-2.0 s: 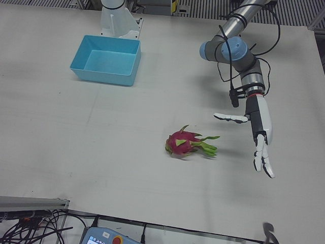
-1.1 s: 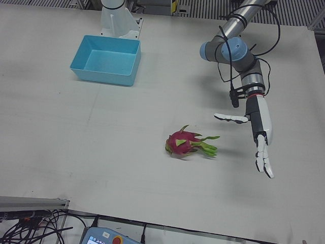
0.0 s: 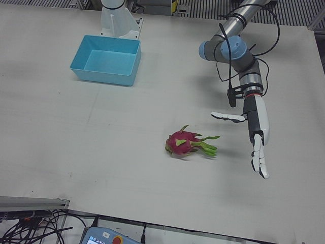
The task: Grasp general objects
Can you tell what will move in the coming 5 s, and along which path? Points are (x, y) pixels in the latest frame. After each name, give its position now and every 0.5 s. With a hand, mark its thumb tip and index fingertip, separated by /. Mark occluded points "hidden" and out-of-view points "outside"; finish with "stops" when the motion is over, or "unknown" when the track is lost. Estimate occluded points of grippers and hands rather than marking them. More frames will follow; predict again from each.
white five-fingered robot hand: (212, 114)/(256, 171) (219, 111)/(263, 169) (214, 104)/(248, 161) (206, 97)/(226, 151) (192, 99)/(200, 149) (179, 106)/(180, 153) (177, 109)/(178, 155) (174, 113)/(177, 157) (175, 115)/(178, 159) (176, 117)/(181, 159) (177, 118)/(184, 160)

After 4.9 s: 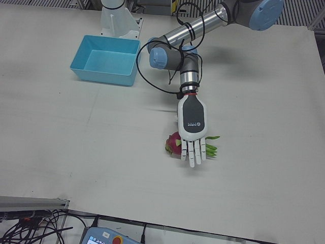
pink dragon fruit with green leaves: (188, 143) (188, 143) (188, 143) (187, 143) (185, 142) (184, 141) (184, 141) (184, 139) (182, 136) (156, 120) (128, 104)
white five-fingered robot hand: (177, 118)/(183, 160) (178, 120)/(184, 160) (179, 121)/(185, 160) (178, 123)/(185, 159) (174, 123)/(182, 156) (171, 123)/(181, 154) (170, 123)/(182, 153) (166, 123)/(182, 151) (160, 122)/(182, 148) (134, 101)/(154, 134) (106, 79)/(125, 118)

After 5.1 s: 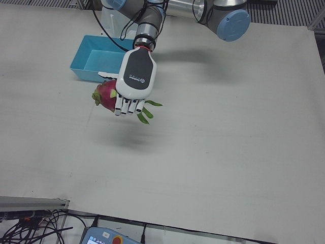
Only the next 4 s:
pink dragon fruit with green leaves: (120, 100) (72, 70) (55, 50) (65, 37) (65, 25) (66, 22) (69, 22) (77, 23) (82, 23)
white five-fingered robot hand: (99, 74)/(117, 114) (69, 39)/(58, 79) (63, 19)/(37, 55) (78, 11)/(48, 40) (79, 2)/(48, 26) (86, 5)/(48, 20) (93, 9)/(52, 19) (98, 10)/(60, 21) (102, 11)/(65, 22)

